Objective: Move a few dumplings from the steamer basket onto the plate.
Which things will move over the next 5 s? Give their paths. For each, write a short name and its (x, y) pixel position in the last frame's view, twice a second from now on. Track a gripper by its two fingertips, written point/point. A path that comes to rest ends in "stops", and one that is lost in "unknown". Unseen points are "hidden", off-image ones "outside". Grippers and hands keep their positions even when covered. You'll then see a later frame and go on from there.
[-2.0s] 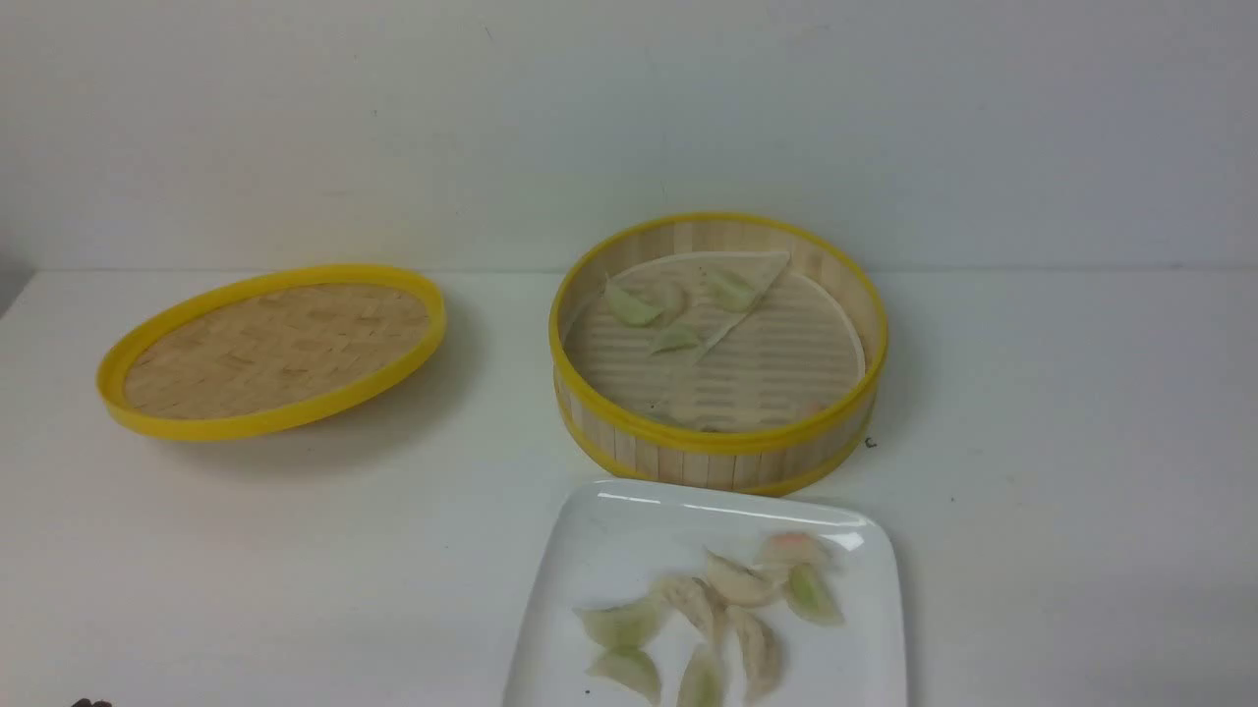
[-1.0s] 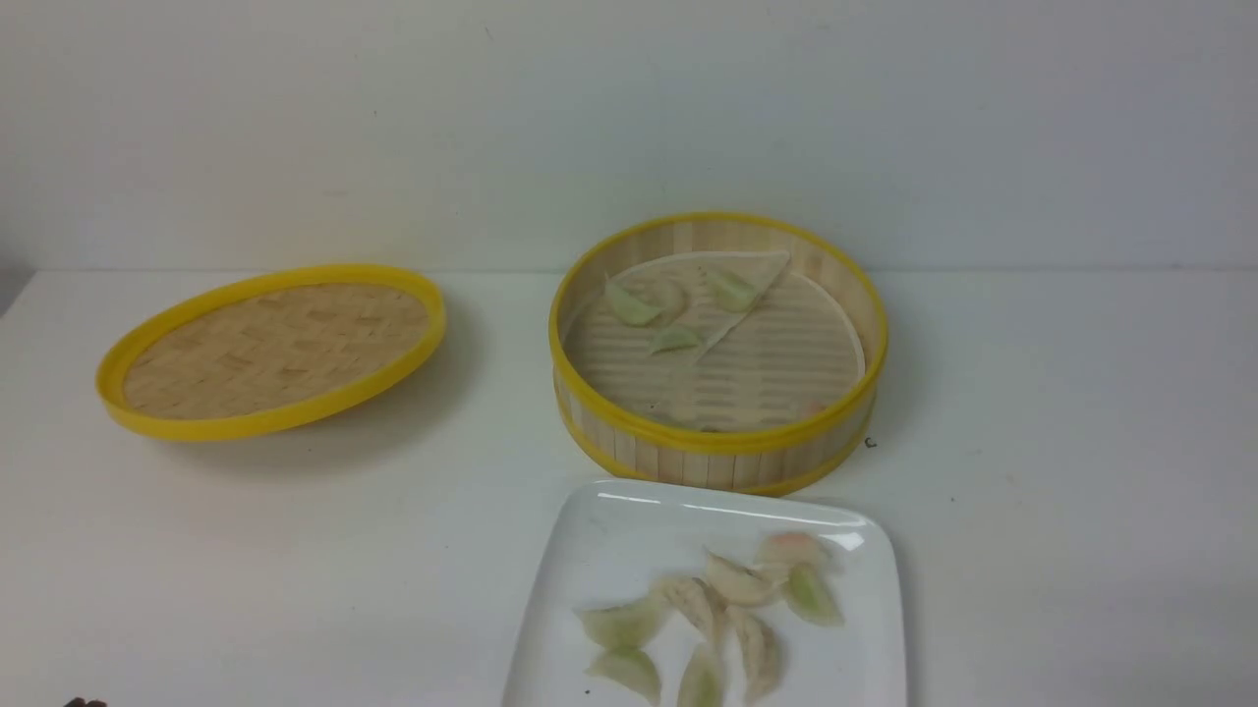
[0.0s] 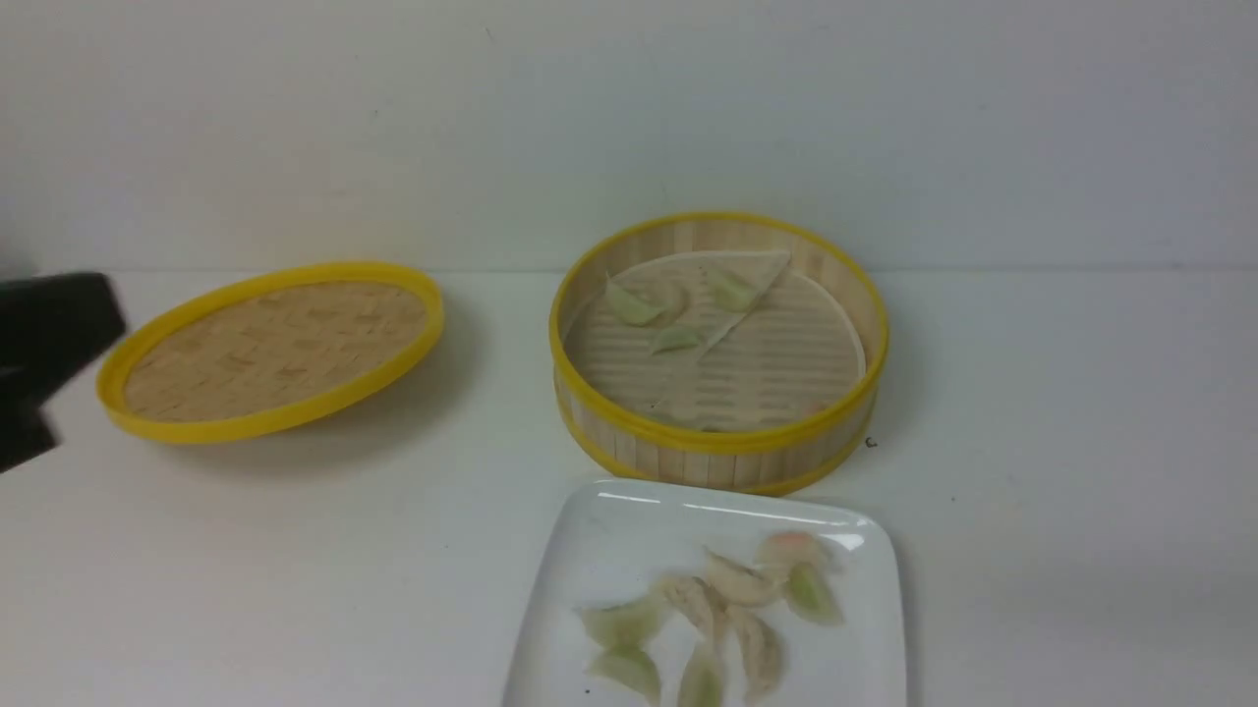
green dumpling: (631, 304) (631, 304) (631, 304) (631, 304) hidden hidden hidden hidden (647, 526) stops
robot's left gripper: (128, 319)/(128, 319) (416, 233)/(416, 233) (590, 233)/(590, 233) (636, 270)/(654, 302) (614, 287)/(635, 328) (596, 178)/(614, 201) (580, 343)/(610, 361) (613, 557)/(657, 597) (516, 425)/(520, 428) (379, 539)/(379, 539) (388, 566)/(388, 566)
robot's right gripper: outside outside outside outside outside outside outside (1236, 586)/(1236, 586) (1010, 341)/(1010, 341) (775, 281)/(784, 276) (702, 291)/(738, 271)

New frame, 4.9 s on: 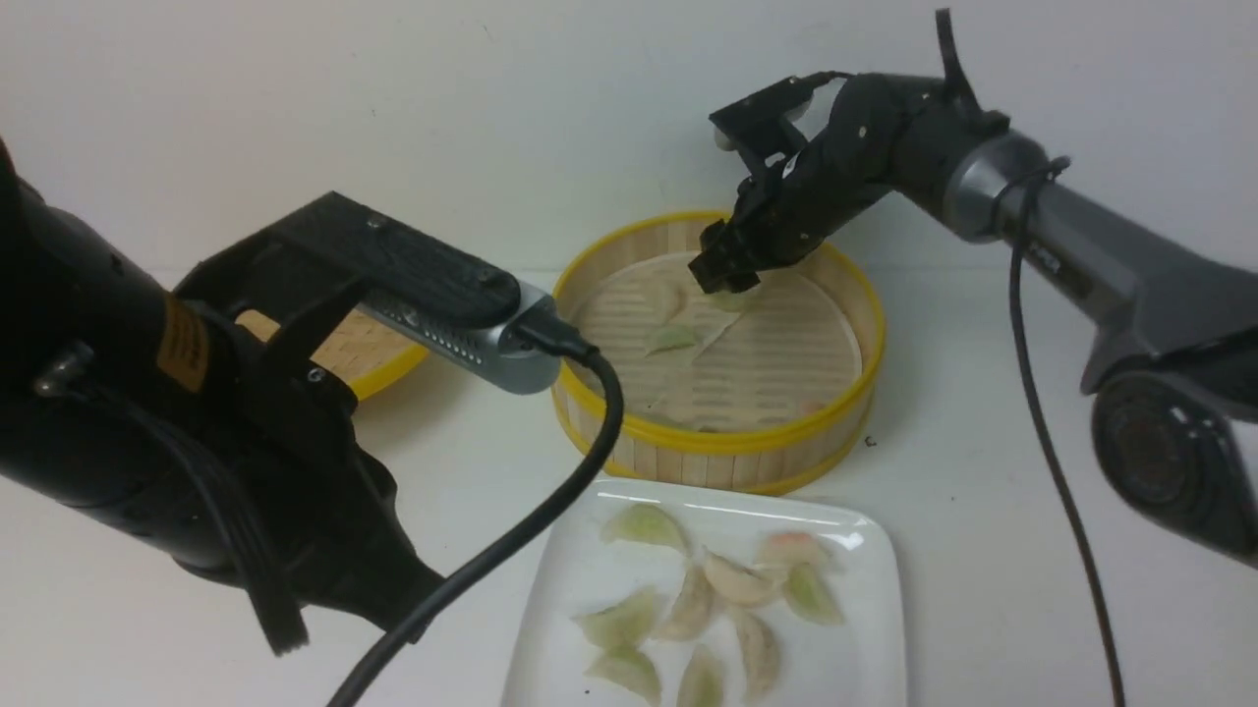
green dumpling: (733, 291) (793, 249) (851, 526) hidden (820, 689) stops
green dumpling: (674, 342) (674, 342) (674, 342) (674, 342) (674, 342) hidden hidden (615, 204) hidden hidden hidden
robot's left gripper: (388, 566)/(388, 566) (381, 561)/(381, 561) (422, 514)/(422, 514) (563, 376)/(563, 376) (683, 281)/(692, 287) (665, 294)/(703, 329) (657, 329)/(671, 341) (621, 191)/(642, 204) (620, 666)/(640, 686) (655, 675)/outside (671, 412)/(671, 412)
robot's right gripper: (706, 279)/(741, 259) (732, 248)/(761, 235) (809, 494)/(843, 473) (804, 682)/(856, 647) (870, 613)/(917, 581) (1064, 542)/(1104, 521) (1080, 552)/(1121, 531) (1080, 552)/(1121, 531) (1077, 553)/(1117, 534) (1089, 547)/(1130, 528) outside

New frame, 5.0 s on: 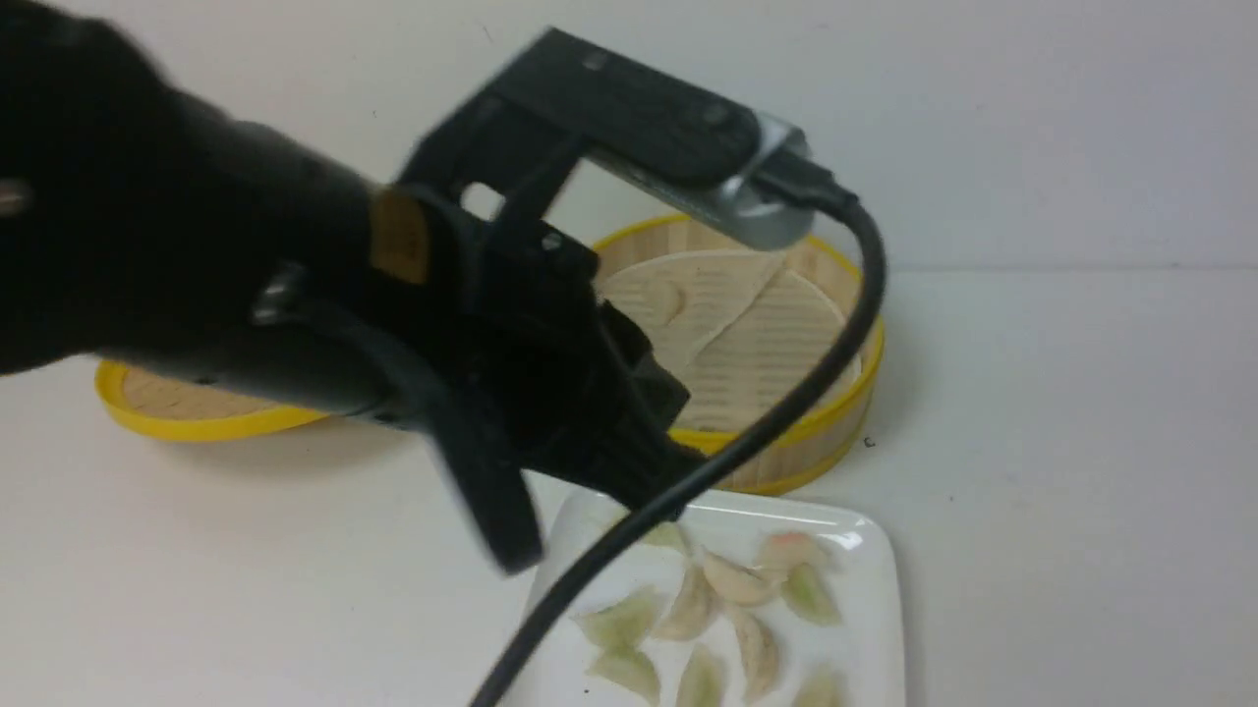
robot's left gripper: (671, 412)/(671, 412) (428, 482)/(428, 482) (369, 494)/(369, 494) (366, 493)/(366, 493) (110, 598)/(110, 598) outside stops

